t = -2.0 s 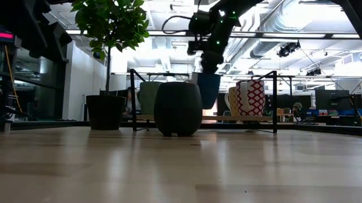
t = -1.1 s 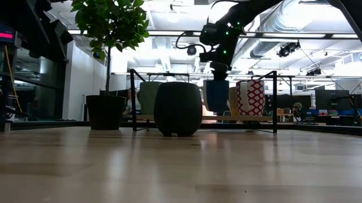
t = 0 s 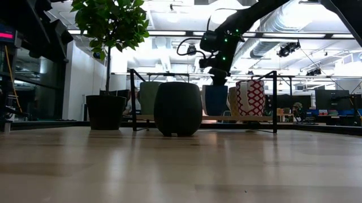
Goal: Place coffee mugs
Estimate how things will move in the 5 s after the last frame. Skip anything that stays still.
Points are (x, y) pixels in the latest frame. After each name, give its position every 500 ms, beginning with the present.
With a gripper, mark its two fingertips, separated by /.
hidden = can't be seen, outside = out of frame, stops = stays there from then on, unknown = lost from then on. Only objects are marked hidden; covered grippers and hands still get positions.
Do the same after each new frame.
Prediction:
robot's left gripper: (63, 60)/(49, 49) (63, 60)/(49, 49) (63, 60)/(49, 49) (63, 60)/(49, 49) (64, 60)/(49, 49) (66, 58)/(53, 47) (71, 58)/(59, 47) (76, 57)/(66, 48) stops
robot's right gripper: (214, 98)/(214, 98) (215, 99)/(215, 99) (213, 97)/(213, 96) (212, 87)/(213, 86) (228, 67)/(230, 69) (266, 17)/(263, 22) outside outside outside outside outside

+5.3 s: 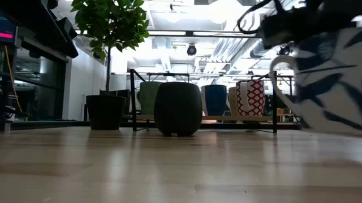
white mug with blue leaves: (331, 82) (253, 55) (213, 47) (207, 74) (214, 82) (219, 89) (219, 94) (219, 97) (219, 97) (218, 97) (215, 98)
robot's right gripper: (314, 118)/(314, 118) (245, 77)/(245, 77) (209, 59)/(210, 59) (202, 81)/(202, 81) (212, 91)/(212, 91) (215, 94)/(215, 94) (217, 100)/(217, 99) (216, 104)/(216, 104) (218, 104)/(217, 103) (216, 101)/(216, 100) (216, 96)/(216, 95)

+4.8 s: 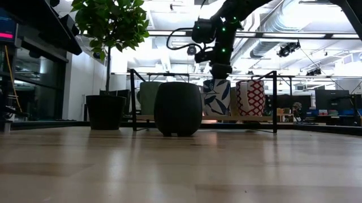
robot's left gripper: (80, 54)/(70, 44) (80, 54)/(70, 44) (80, 54)/(70, 44) (81, 54)/(70, 44) (81, 54)/(70, 44) (81, 58)/(71, 49) (81, 67)/(71, 60) stops
robot's right gripper: (214, 96)/(214, 95) (216, 96)/(216, 94) (218, 90)/(218, 89) (206, 75)/(206, 75) (195, 75)/(195, 75) (196, 81)/(196, 81) (202, 85)/(202, 85) (206, 86)/(206, 86) (206, 86)/(206, 86) (198, 83)/(198, 82) (229, 78)/(228, 80)

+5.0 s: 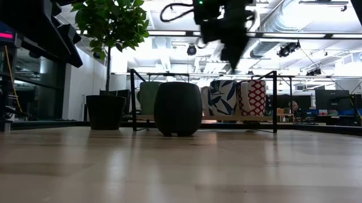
round black mug: (178, 109) (178, 109) (178, 109) (178, 109) (178, 109) (178, 109) (178, 109) (177, 109) (180, 103) (153, 105) (152, 106)
robot's left gripper: (81, 66)/(70, 60) (84, 63)/(74, 55) (99, 51)/(91, 40) (153, 56)/(153, 47) (182, 75)/(182, 74) (180, 92)/(178, 92) (167, 95)/(159, 96) (168, 97)/(160, 98) (173, 94)/(173, 94) (166, 93)/(166, 93) (173, 93)/(177, 91)
robot's right gripper: (229, 78)/(228, 80) (317, 84)/(313, 87) (305, 76)/(299, 81) (281, 73)/(277, 76) (283, 81)/(279, 84) (286, 87)/(282, 90) (288, 92)/(285, 95) (288, 93)/(285, 96) (289, 94)/(286, 97) (289, 95)/(286, 97) (295, 99)/(291, 101)

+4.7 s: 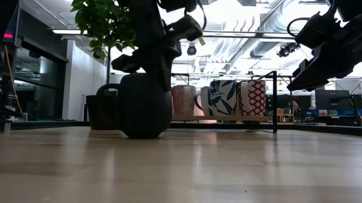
round black mug: (142, 105) (159, 107) (174, 107) (185, 108) (185, 108) (185, 108) (185, 108) (185, 108) (190, 108) (201, 109) (205, 108)
robot's left gripper: (165, 93)/(165, 93) (181, 90)/(189, 86) (193, 86)/(202, 79) (209, 51)/(214, 39) outside (80, 49)/(71, 43) (58, 84)/(46, 80) (58, 89)/(47, 85) (65, 86)/(54, 82) (66, 86)/(55, 82) (69, 86)/(59, 82)
robot's right gripper: (289, 95)/(286, 97) (296, 101)/(292, 103) (297, 103)/(293, 105) (297, 103)/(293, 106) (263, 38)/(258, 45) (201, 41)/(200, 46) (180, 74)/(179, 77) (188, 93)/(187, 94) (188, 103)/(188, 103) (202, 110)/(201, 111) (212, 114)/(212, 114)

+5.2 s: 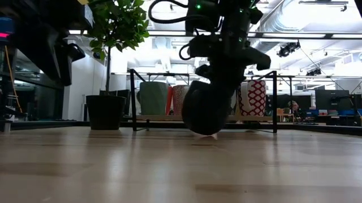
round black mug: (207, 108) (192, 81) (189, 69) (189, 81) (190, 89) (192, 94) (192, 95) (191, 96) (190, 96) stops
robot's left gripper: (69, 86)/(59, 82) (71, 86)/(62, 82) (77, 82)/(67, 78) (78, 81)/(68, 77) (78, 81)/(69, 76) (80, 79)/(71, 75) stops
robot's right gripper: (215, 115)/(215, 115) (204, 92)/(204, 92) (200, 68)/(200, 68) (199, 89)/(199, 89) (199, 93)/(199, 93) (200, 97)/(200, 97) (200, 97)/(200, 97) (197, 96)/(195, 96) (195, 96)/(192, 96) (190, 83)/(187, 83) (209, 54)/(207, 57)

